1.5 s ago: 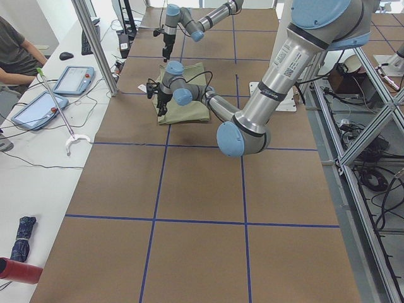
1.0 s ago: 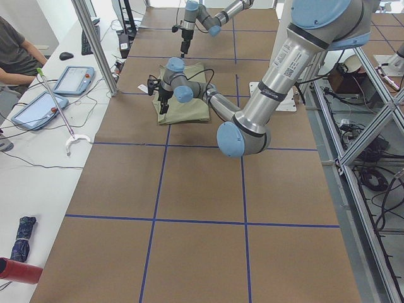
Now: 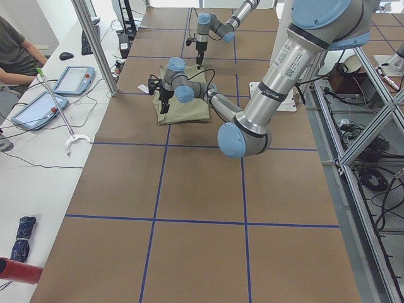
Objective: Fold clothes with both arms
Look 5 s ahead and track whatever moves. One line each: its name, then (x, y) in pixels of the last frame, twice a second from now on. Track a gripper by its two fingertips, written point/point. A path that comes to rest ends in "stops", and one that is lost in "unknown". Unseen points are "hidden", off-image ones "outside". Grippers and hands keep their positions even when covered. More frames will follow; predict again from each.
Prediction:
olive green shirt: (182, 94) (193, 89) (203, 83) (211, 79) (212, 79) (213, 78) (213, 78) (213, 78) (213, 78) (208, 82) (202, 85)
robot's left gripper: (162, 114)/(161, 101) (162, 113)/(161, 100) (162, 109)/(161, 97) (164, 108)/(163, 96) (174, 108)/(173, 95) (202, 107)/(199, 95) (213, 110)/(209, 99) (217, 110)/(212, 100) (215, 106)/(214, 103) (211, 104)/(211, 104) (189, 108)/(189, 107)
robot's right gripper: (198, 70)/(200, 66) (202, 66)/(202, 66) (223, 63)/(223, 63) (249, 62)/(249, 61) (251, 60)/(251, 57) (235, 54)/(237, 51) (228, 53)/(231, 50) (227, 52)/(229, 49) stops

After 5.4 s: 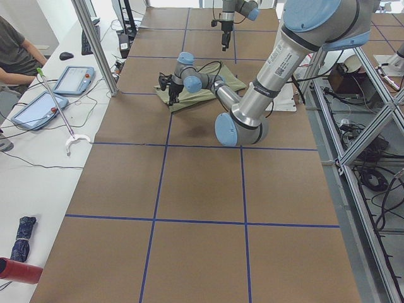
olive green shirt: (198, 87) (189, 89) (181, 91) stops
robot's left gripper: (171, 106)/(170, 105) (147, 102)/(147, 102) (140, 98)/(140, 95) (129, 102)/(132, 91) (142, 107)/(146, 96) (164, 101)/(168, 89) (168, 101)/(172, 89) (168, 101)/(172, 89) (169, 100)/(173, 88) (172, 98)/(175, 85) (172, 96)/(176, 84)
robot's right gripper: (224, 52)/(227, 49) (223, 52)/(226, 49) (222, 52)/(225, 50) (218, 56)/(221, 52) (211, 65)/(211, 57) (212, 75)/(209, 66) (214, 78)/(211, 69) (216, 78)/(212, 69) (215, 78)/(212, 69) (214, 73)/(211, 63) (211, 67)/(208, 58)

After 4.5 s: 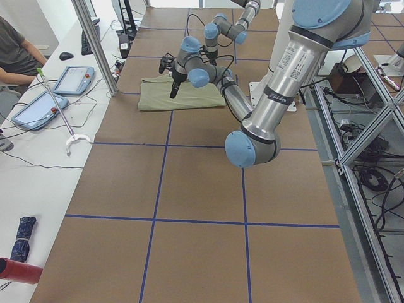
robot's left gripper: (172, 97)/(175, 85) (172, 96)/(176, 84) (173, 94)/(176, 81) (174, 87)/(178, 74) stops
robot's right gripper: (214, 72)/(211, 63) (210, 67)/(207, 58) (205, 75)/(202, 66) (208, 80)/(205, 71) (207, 79)/(204, 71) (205, 76)/(202, 67) (203, 70)/(199, 61) (192, 70)/(190, 61) (189, 80)/(186, 71) (188, 80)/(185, 71) (184, 74)/(180, 65)

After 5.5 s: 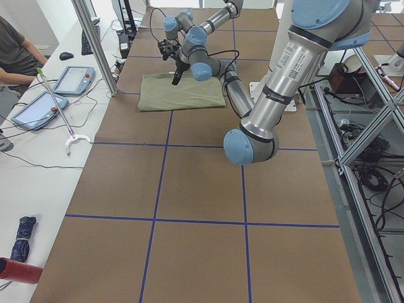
robot's left gripper: (174, 84)/(178, 71) (174, 87)/(178, 74) (197, 98)/(197, 84) (223, 103)/(218, 92) (223, 108)/(219, 98) (223, 107)/(219, 98) (222, 105)/(220, 100) (222, 102)/(221, 101) (222, 98)/(222, 98) stops
robot's right gripper: (178, 67)/(175, 59) (169, 70)/(167, 62) (186, 66)/(184, 59) (196, 65)/(194, 58) (197, 66)/(195, 60) (196, 66)/(195, 60) (196, 66)/(195, 60) (197, 67)/(196, 60) (201, 74)/(203, 67) (207, 77)/(213, 70) (212, 79)/(219, 72)

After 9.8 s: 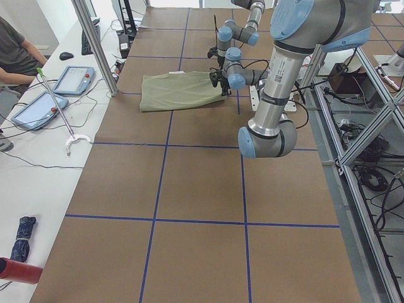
olive green shirt: (182, 90) (183, 90) (183, 90) (184, 90) (193, 91) (198, 92) (195, 93) (191, 94) (187, 95) (183, 96) (180, 97)
robot's left gripper: (223, 96)/(223, 95) (223, 95)/(223, 95) (223, 95)/(223, 95) (224, 94)/(224, 93) (235, 91)/(235, 90) (243, 89)/(243, 89) (220, 89)/(219, 88) (199, 91)/(198, 90) (185, 94)/(185, 94) (175, 96)/(175, 96) (154, 106)/(153, 102)
robot's right gripper: (220, 80)/(224, 76) (221, 79)/(222, 77) (220, 78)/(220, 78) (220, 76)/(220, 75) (231, 74)/(231, 74) (237, 73)/(238, 72) (218, 73)/(218, 72) (192, 73)/(192, 73) (175, 75)/(175, 75) (172, 77)/(172, 77) (164, 77)/(169, 75)

